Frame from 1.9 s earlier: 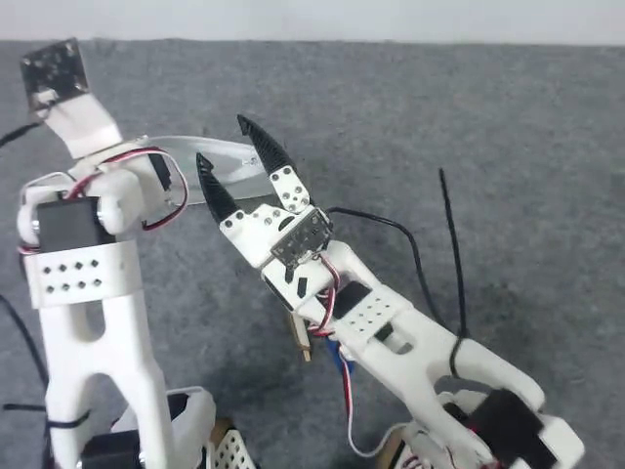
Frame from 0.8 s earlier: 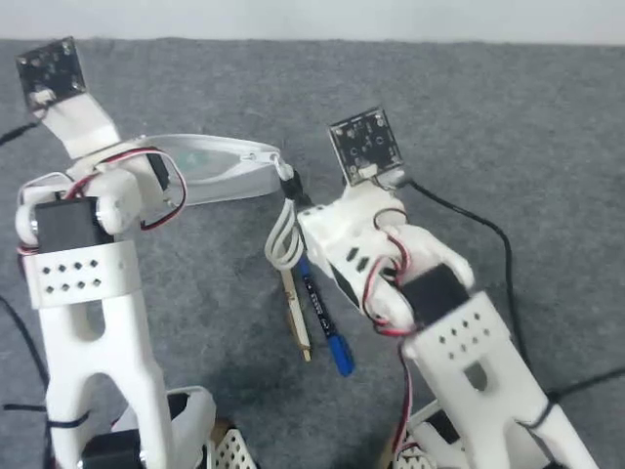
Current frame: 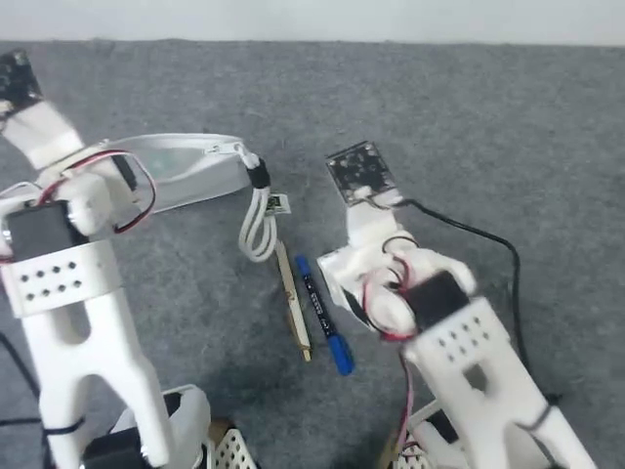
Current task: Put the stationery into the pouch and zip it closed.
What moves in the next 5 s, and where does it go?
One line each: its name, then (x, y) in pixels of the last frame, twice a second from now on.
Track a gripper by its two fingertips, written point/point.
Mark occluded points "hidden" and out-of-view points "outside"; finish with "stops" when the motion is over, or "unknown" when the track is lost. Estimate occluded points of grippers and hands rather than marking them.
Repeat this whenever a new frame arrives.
translucent white zipper pouch: (171, 174) (166, 174) (166, 175) (166, 175) (166, 175) (166, 175) (166, 175) (166, 175) (167, 175) (197, 172) (206, 171)
light purple eraser: hidden hidden (356, 278) (356, 278) (356, 288) (341, 279) (326, 269) (310, 251) (263, 218) (243, 193) (235, 178)
left gripper: (103, 196)/(109, 191) (100, 197)/(106, 191) (100, 197)/(106, 191) (100, 197)/(106, 191) (100, 197)/(106, 191) (100, 197)/(106, 191) (100, 197)/(106, 191) (100, 197)/(106, 191) (100, 198)/(106, 192) (130, 191)/(136, 185) (139, 189)/(145, 183)
right gripper: (326, 249)/(368, 233) (330, 269)/(369, 253) (335, 275)/(372, 259) (344, 274)/(362, 267) (344, 281)/(363, 275) (327, 272)/(347, 263) (310, 263)/(331, 251) (290, 243)/(313, 230) (239, 208)/(264, 195) (220, 185)/(244, 168) (214, 170)/(237, 153)

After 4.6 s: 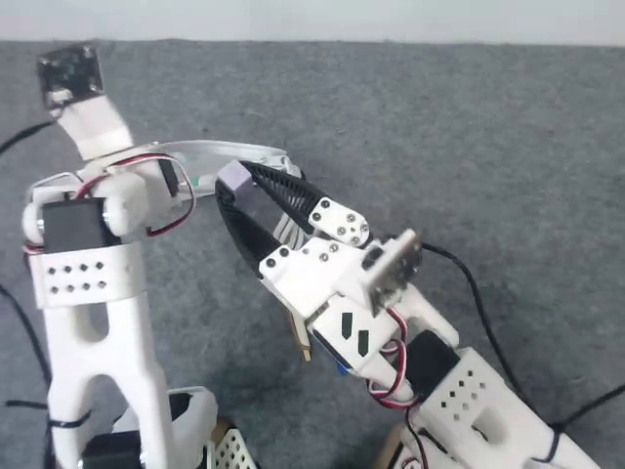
translucent white zipper pouch: (205, 171) (206, 171) (208, 171) (208, 171) (208, 172) (203, 173) (182, 176) (158, 183) (153, 183) (149, 184) (148, 184)
light purple eraser: (240, 189) (234, 176) (227, 163) (240, 172) hidden hidden hidden hidden hidden hidden hidden
left gripper: (138, 190)/(144, 184) (139, 189)/(145, 183) (140, 189)/(146, 183) (141, 189)/(146, 183) (141, 189)/(146, 183) (136, 189)/(142, 184) (116, 195)/(122, 189) (93, 203)/(99, 198) (89, 204)/(95, 198) stops
right gripper: (218, 181)/(242, 162) (213, 167)/(236, 151) (209, 153)/(229, 139) (206, 157)/(238, 129) (208, 168)/(243, 136) (228, 190)/(263, 162) (248, 212)/(286, 186) (275, 258)/(314, 234) (286, 282)/(323, 259) (295, 294)/(329, 272) (307, 294)/(325, 283)

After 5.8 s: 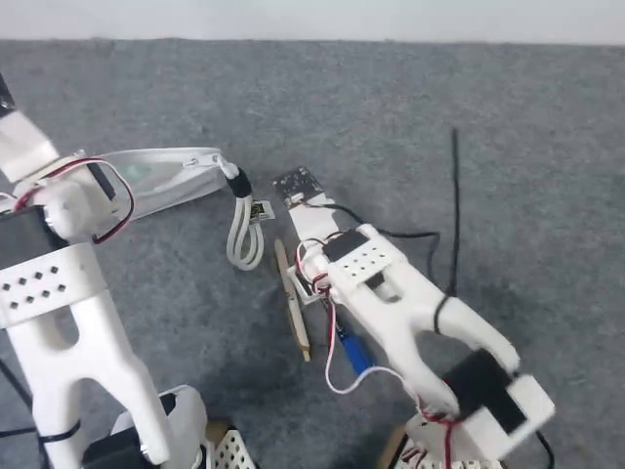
translucent white zipper pouch: (148, 184) (158, 181) (167, 178) (169, 177) (189, 173) (214, 169) stops
blue and black marker: (335, 318) (338, 311) (334, 310) (321, 311) (306, 308) (297, 291) (280, 255) (256, 218) (238, 174) (237, 134) (237, 154)
left gripper: (85, 205)/(91, 199) (93, 201)/(99, 195) (102, 197)/(107, 191) (104, 197)/(109, 191) (122, 192)/(128, 186) (147, 187)/(153, 181) stops
right gripper: (313, 291)/(327, 283) (315, 277)/(329, 269) (307, 267)/(323, 259) (291, 266)/(307, 257) (281, 267)/(298, 257) (280, 255)/(299, 244) (271, 225)/(294, 212) (247, 194)/(272, 180) (227, 155)/(250, 141) (228, 114)/(248, 103) (232, 139)/(252, 131)

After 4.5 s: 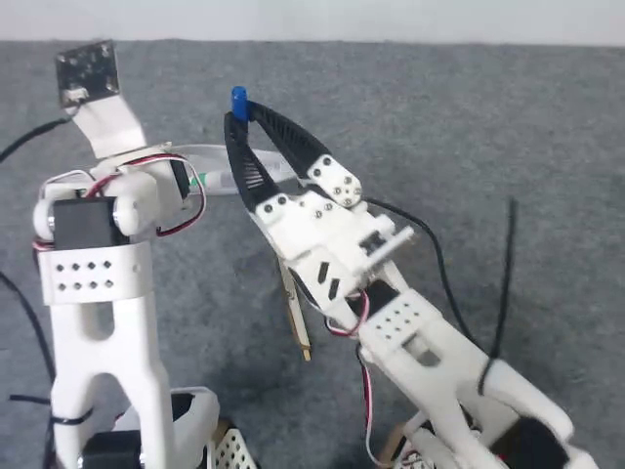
translucent white zipper pouch: (214, 170) (214, 170) (214, 170) (214, 170) (214, 171) (217, 173) (216, 173) (212, 172) (206, 173) (192, 175) (172, 179)
blue and black marker: (237, 134) (237, 154) (231, 168) (222, 176) (216, 182) (214, 183) (213, 182) (210, 182) (204, 183) (188, 186) (167, 191)
left gripper: (147, 187)/(153, 181) (147, 187)/(153, 181) (147, 187)/(153, 181) (147, 187)/(153, 181) (147, 187)/(153, 181) (150, 188)/(156, 182) (149, 188)/(155, 182) (145, 189)/(151, 183) (139, 189)/(145, 183) (126, 192)/(132, 186) (108, 198)/(114, 192)
right gripper: (228, 114)/(248, 103) (232, 139)/(252, 131) (237, 154)/(259, 148) (241, 162)/(263, 158) (241, 173)/(264, 169) (238, 183)/(268, 169) (244, 194)/(280, 172) (257, 205)/(294, 181) (279, 237)/(319, 215) (288, 266)/(328, 245) (282, 284)/(320, 263)

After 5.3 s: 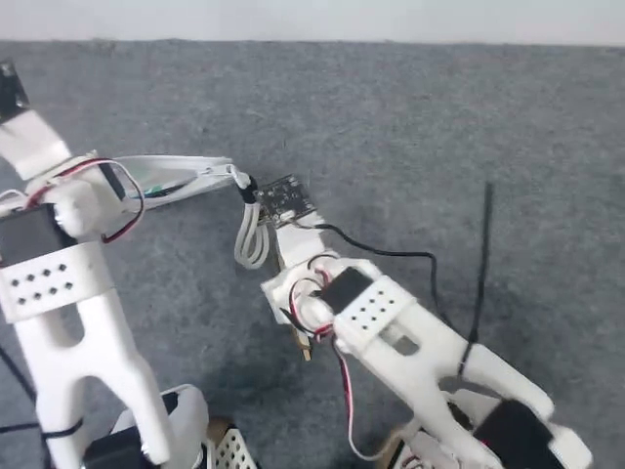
translucent white zipper pouch: (158, 183) (139, 187) (134, 188) (134, 188) (141, 185) (178, 176) (212, 176) (216, 176) (220, 177) stops
blue and black marker: (150, 193) (131, 198) (127, 199) (127, 199) (135, 197) (175, 187) (211, 187) (215, 186) (218, 186) stops
beige pen: (294, 300) (294, 300) (296, 301) (301, 304) (320, 302) (337, 271) (343, 239) (318, 197) (292, 156) (269, 129) (247, 133)
left gripper: (94, 204)/(100, 198) (77, 210)/(83, 204) (74, 211)/(80, 205) (73, 212)/(79, 206) (80, 209)/(86, 203) (113, 197)/(119, 191) (144, 193)/(150, 187) (149, 193)/(154, 187) (153, 192)/(159, 186) stops
right gripper: (278, 294)/(314, 273) (279, 298)/(312, 278) (282, 295)/(308, 279) (289, 290)/(304, 283) (306, 279)/(319, 273) (327, 242)/(341, 237) (333, 205)/(348, 201) (310, 169)/(329, 164) (287, 134)/(309, 128) (265, 110)/(289, 104) (247, 114)/(270, 105)

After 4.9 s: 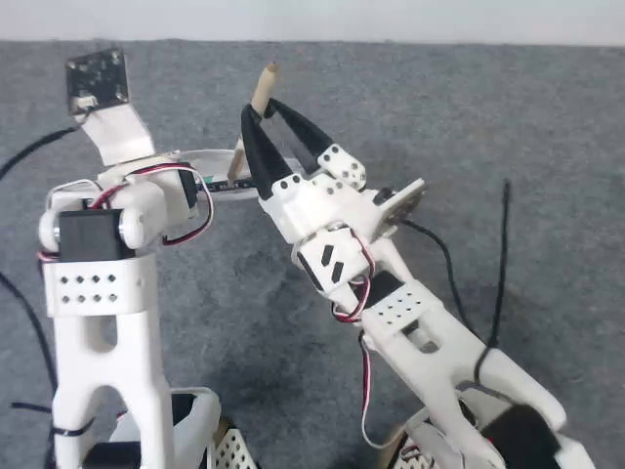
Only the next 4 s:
beige pen: (251, 126) (231, 161) (218, 183) stops
right gripper: (248, 107)/(270, 100) (242, 146)/(269, 128) (242, 176)/(272, 151) (261, 200)/(292, 177) (283, 235)/(313, 211) (287, 248)/(316, 227) (294, 236)/(323, 217) (294, 221)/(323, 202) (294, 205)/(322, 187)

